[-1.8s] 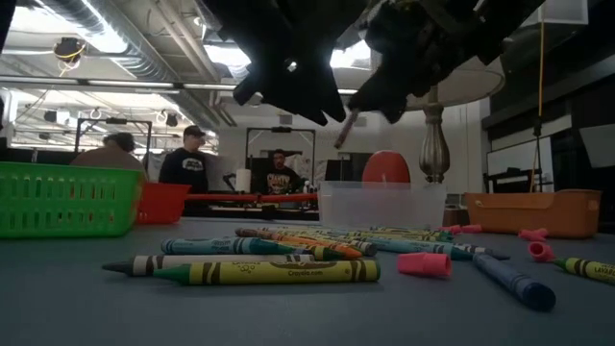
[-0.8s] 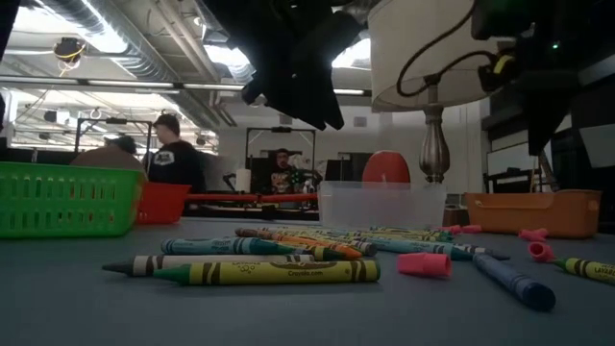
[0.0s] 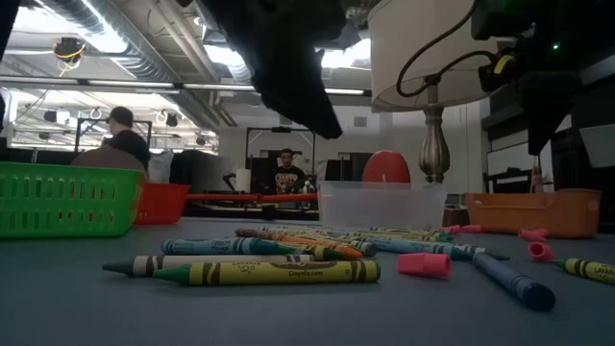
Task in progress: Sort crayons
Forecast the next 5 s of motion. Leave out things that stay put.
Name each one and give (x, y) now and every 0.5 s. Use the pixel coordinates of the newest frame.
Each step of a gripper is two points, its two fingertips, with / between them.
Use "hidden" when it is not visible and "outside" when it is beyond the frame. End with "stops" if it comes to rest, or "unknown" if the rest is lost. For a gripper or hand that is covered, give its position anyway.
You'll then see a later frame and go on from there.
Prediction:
red-orange crayon: (317, 246) (317, 246) (317, 246) (317, 246) (300, 244) (287, 218) (274, 191) (261, 164) hidden hidden hidden
robot's left gripper: (332, 138)/(336, 135) (279, 164)/(273, 158) (249, 200)/(237, 196) (236, 230)/(223, 230) (237, 242)/(223, 244) (238, 254)/(230, 255) (236, 244)/(235, 244) (220, 163)/(220, 163) (142, 142)/(142, 142) (103, 165)/(103, 165) (108, 172)/(107, 175)
robot's right gripper: (534, 156)/(535, 156) (521, 154)/(522, 154) (502, 150)/(505, 151) (497, 149)/(500, 150) (496, 149)/(499, 150) (493, 148)/(496, 149) (494, 148)/(497, 149) (481, 142)/(484, 145) stops

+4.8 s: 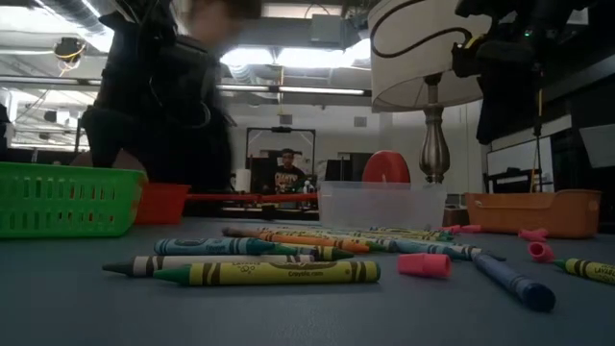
orange crayon: (314, 241) (314, 241) (314, 241) (314, 241) (314, 241) (314, 241) (317, 241) (321, 241) (321, 240) (313, 164) (255, 128)
brown crayon: (259, 235) (259, 235) (259, 235) (259, 235) (259, 235) (259, 235) (261, 235) (246, 235) stops
robot's left gripper: (101, 174)/(100, 177) (146, 155)/(147, 157) (266, 112)/(268, 106) (274, 92)/(272, 82) (296, 122)/(293, 114) (285, 228)/(282, 228) (280, 250)/(276, 251) (278, 252)/(275, 253) (276, 249)/(276, 249) (279, 163)/(279, 162) (227, 127)/(227, 126)

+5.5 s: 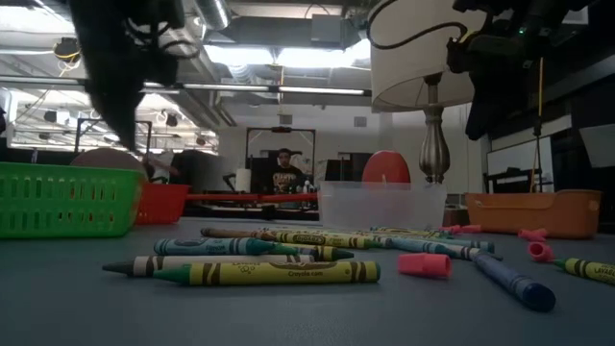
dark blue crayon: (511, 280) (511, 280) (511, 280) (511, 280) (511, 280) (511, 280) (511, 280) (485, 279) (466, 278) (446, 273) (404, 235)
pink eraser cap: (424, 264) (424, 264) (424, 264) (424, 264) (424, 264) (424, 264) (424, 264) (424, 264) (424, 264) (417, 263) (411, 262)
robot's left gripper: (129, 150)/(129, 149) (103, 152)/(103, 152) (107, 151)/(111, 152) (139, 148)/(145, 147) (162, 141)/(168, 139) (170, 134)/(175, 130) (176, 127)/(180, 122) (181, 122)/(184, 117) (199, 103)/(202, 94) (201, 63)/(201, 48) (198, 40)/(196, 21)
robot's right gripper: (468, 136)/(472, 140) (444, 120)/(447, 128) (421, 148)/(423, 157) (427, 123)/(414, 136) (516, 78)/(475, 94) (510, 175)/(463, 180) (494, 224)/(452, 222) (505, 279)/(461, 272) (493, 280)/(472, 276) (485, 277)/(478, 276) (446, 230)/(439, 229)

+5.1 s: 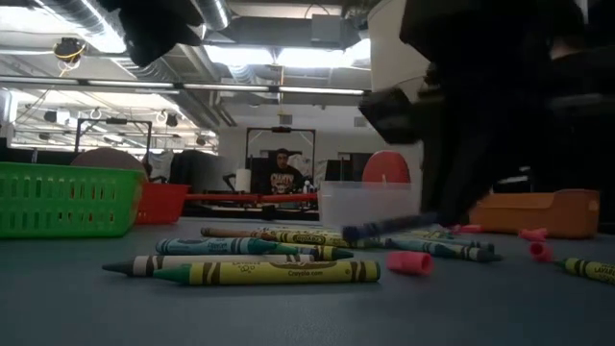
dark blue crayon: (394, 226) (286, 130) (253, 102) (237, 89) (237, 88) (237, 88) (234, 91) (230, 82) (228, 73) (210, 88) (163, 116)
robot's left gripper: (203, 43)/(201, 24) (243, 74)/(240, 55) (257, 79)/(256, 63) (253, 85)/(253, 74) (256, 87)/(256, 87) (259, 78)/(259, 71) (260, 86)/(257, 66) (248, 98)/(246, 79) (242, 93)/(241, 90) (229, 102)/(229, 100) (114, 150)/(112, 149)
robot's right gripper: (429, 215)/(423, 214) (323, 127)/(321, 125) (285, 92)/(284, 90) (276, 81)/(275, 79) (276, 81)/(275, 79) (278, 82)/(277, 80) (282, 89)/(281, 87) (267, 68)/(266, 67) (266, 67)/(265, 65) (269, 72)/(266, 65) (323, 133)/(317, 126)

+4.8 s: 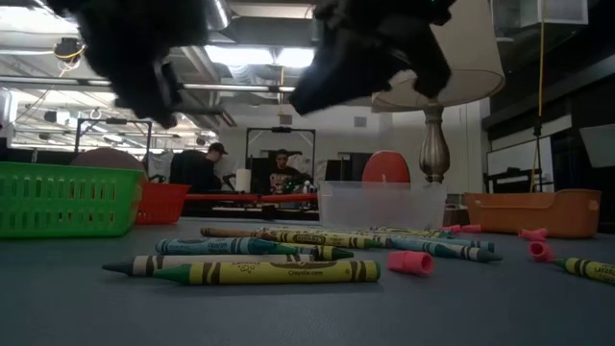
dark blue crayon: (183, 110) (133, 126) (83, 143) (37, 147) (17, 118) hidden hidden hidden hidden hidden hidden
robot's left gripper: (165, 130)/(164, 128) (63, 170)/(61, 170) (20, 170)/(19, 170) (35, 147)/(35, 147) outside outside outside outside (166, 49)/(164, 37) (260, 99)/(256, 89) (250, 228)/(244, 226)
robot's right gripper: (301, 113)/(296, 105) (348, 152)/(342, 145) (402, 178)/(395, 170) (401, 177)/(394, 170) (413, 181)/(405, 173) (420, 184)/(411, 177) (448, 187)/(437, 179) (470, 144)/(458, 139) (501, 160)/(491, 154) (488, 169)/(477, 164) (485, 167)/(475, 163)

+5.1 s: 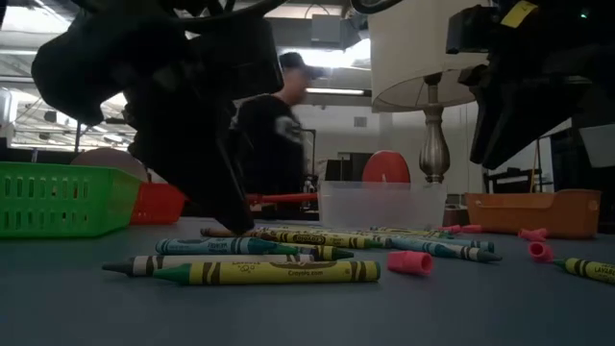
green crayon: (300, 251) (300, 251) (300, 251) (306, 246) (309, 237) (300, 227) (292, 218) (248, 199) (181, 172) (113, 146) hidden
teal crayon: (224, 247) (224, 247) (224, 247) (232, 247) stops
robot's left gripper: (249, 232)/(244, 230) (247, 233)/(241, 232) (243, 235)/(237, 233) (263, 242)/(261, 242) (281, 234)/(280, 233) (260, 247)/(258, 248) (261, 242)/(260, 243) (241, 158)/(241, 157) (108, 121)/(107, 120) (67, 130)/(66, 130) (69, 130)/(65, 129)

